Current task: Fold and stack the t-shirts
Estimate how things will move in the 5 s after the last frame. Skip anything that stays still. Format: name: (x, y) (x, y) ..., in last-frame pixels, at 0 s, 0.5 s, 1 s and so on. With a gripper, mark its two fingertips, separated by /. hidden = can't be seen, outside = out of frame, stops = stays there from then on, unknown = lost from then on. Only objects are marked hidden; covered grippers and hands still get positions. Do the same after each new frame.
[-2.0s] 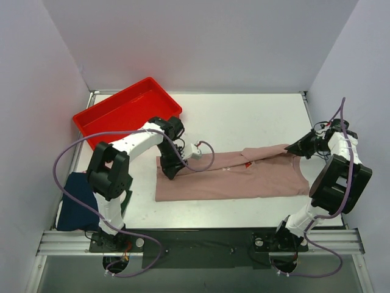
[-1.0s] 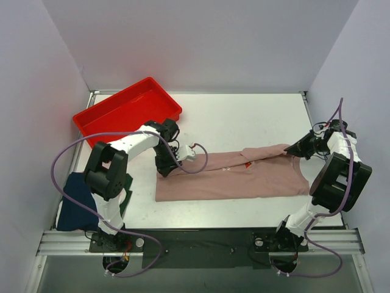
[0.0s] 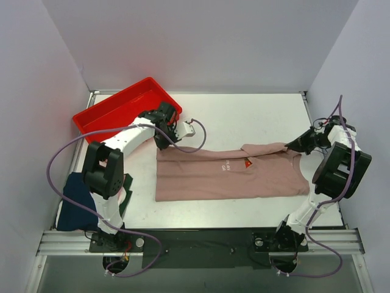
robot's left gripper: (166, 148)/(166, 148) (167, 164)/(167, 164) (167, 163)/(167, 163) (168, 163)/(168, 163) (168, 160)/(168, 160) (168, 160)/(168, 160) (168, 159)/(168, 159) (168, 159)/(168, 159) (168, 159)/(168, 159) (168, 159)/(168, 159) (165, 155)/(165, 155)
robot's right gripper: (285, 146)/(286, 147) (275, 129)/(278, 135) (269, 120)/(273, 129) (269, 141)/(276, 148) (265, 143)/(272, 149) (257, 139)/(261, 143) (253, 138)/(258, 143) (254, 147)/(261, 153) (256, 152)/(264, 156) (256, 153)/(259, 154) (263, 151)/(264, 151)

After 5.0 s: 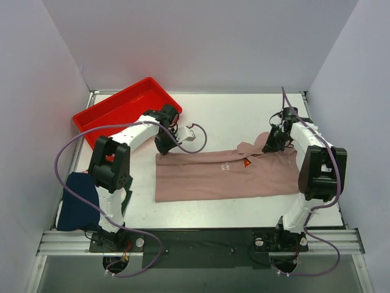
robot's left gripper: (165, 154)/(165, 154) (164, 150)/(164, 150) (163, 159)/(163, 159) (159, 167)/(159, 167) (181, 144)/(181, 152) (226, 163)/(226, 171) (243, 174)/(240, 182) (256, 179)/(252, 187) (264, 171)/(260, 179) (259, 176)/(259, 176) (261, 176)/(261, 176)
robot's right gripper: (263, 150)/(265, 151) (276, 162)/(277, 163) (279, 179)/(280, 180) (286, 177)/(288, 178) (288, 173)/(295, 181) (283, 181)/(285, 183) (282, 167)/(283, 169) (276, 160)/(277, 161) (276, 158)/(277, 160) (277, 158)/(278, 160) (284, 166)/(285, 167)

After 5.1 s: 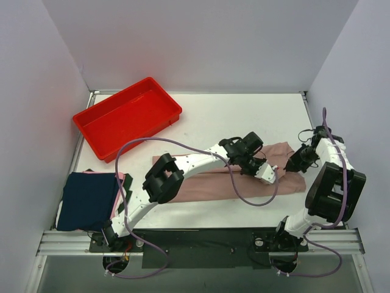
dusty pink t-shirt: (230, 175) (230, 175) (230, 175) (229, 175) (226, 175) (223, 173) (223, 171) (225, 159) (223, 154) (223, 154) (232, 149)
robot's left gripper: (260, 177)/(260, 177) (253, 183)/(253, 183) (256, 180)/(250, 187) (208, 157)/(208, 160) (161, 165)/(162, 167) (160, 165)/(162, 170) (155, 161)/(157, 163) (149, 187)/(151, 190) (153, 183)/(155, 190) (160, 178)/(161, 186) (159, 179)/(161, 187)
robot's right gripper: (284, 169)/(285, 171) (282, 186)/(283, 188) (295, 171)/(299, 176) (277, 151)/(278, 152) (275, 147)/(276, 148) (271, 132)/(274, 134) (268, 169)/(269, 170) (268, 142)/(269, 143) (270, 117)/(276, 123) (280, 130)/(285, 137) (276, 117)/(276, 119)

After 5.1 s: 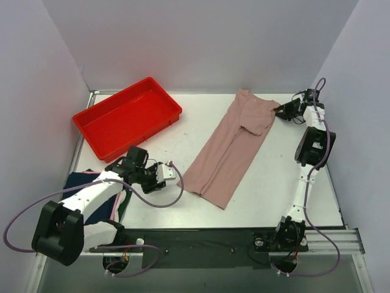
robot's left gripper: (160, 179)/(162, 189) (173, 176)/(172, 190) (178, 188)/(175, 203) (174, 189)/(171, 204) (172, 191)/(169, 206) (192, 188)/(183, 201) (201, 195)/(193, 203) (193, 202)/(193, 202) (196, 189)/(196, 189) (213, 161)/(213, 161) (216, 140)/(216, 140)
robot's right gripper: (274, 110)/(275, 114) (273, 127)/(280, 137) (223, 202)/(231, 190) (230, 212)/(227, 198) (223, 206)/(222, 204) (236, 218)/(235, 217) (238, 218)/(237, 216) (237, 218)/(235, 216) (239, 202)/(240, 200) (246, 179)/(247, 177) (253, 163)/(255, 162)

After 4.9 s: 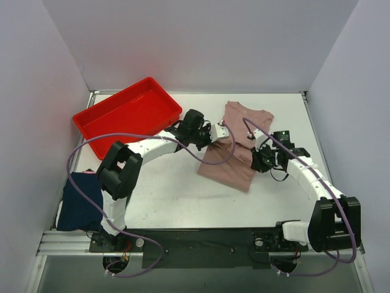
dusty pink t-shirt: (236, 146) (236, 146) (236, 146) (236, 146) (235, 144) (234, 146) (233, 148) (233, 148) (233, 149) (229, 161) (223, 169)
robot's left gripper: (214, 143)/(214, 143) (219, 140)/(219, 140) (216, 139)/(217, 146) (214, 125)/(216, 133) (208, 166)/(207, 170) (205, 170)/(203, 177) (202, 174)/(199, 182) (202, 177)/(199, 184) (201, 179)/(201, 179) (192, 179)/(192, 179) (199, 158)/(199, 158)
robot's right gripper: (252, 167)/(253, 166) (254, 161)/(255, 160) (255, 160)/(257, 159) (257, 146)/(259, 146) (248, 160)/(249, 161) (252, 147)/(258, 149) (244, 180)/(251, 164) (245, 201)/(244, 185) (244, 190)/(243, 188) (241, 197)/(241, 194) (245, 180)/(245, 179)

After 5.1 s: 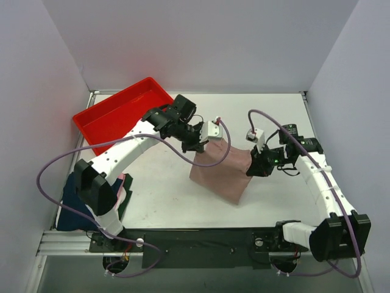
dusty pink t-shirt: (222, 170) (224, 167) (229, 164) (230, 164) (232, 162) (235, 157) (236, 155) (235, 156) (222, 166) (170, 196) (129, 192)
robot's left gripper: (203, 151)/(203, 151) (215, 137)/(215, 137) (219, 136)/(219, 136) (218, 120)/(221, 124) (222, 140)/(223, 140) (216, 128)/(218, 130) (205, 132)/(218, 137) (216, 153)/(222, 153) (205, 161)/(205, 161) (155, 184)/(155, 184) (117, 175)/(117, 175)
robot's right gripper: (247, 173)/(247, 172) (253, 159)/(254, 158) (257, 156)/(259, 156) (268, 135)/(274, 136) (253, 155)/(255, 156) (255, 144)/(257, 145) (256, 145)/(268, 150) (255, 157)/(267, 163) (261, 151)/(279, 159) (261, 153)/(283, 161) (253, 151)/(275, 156)

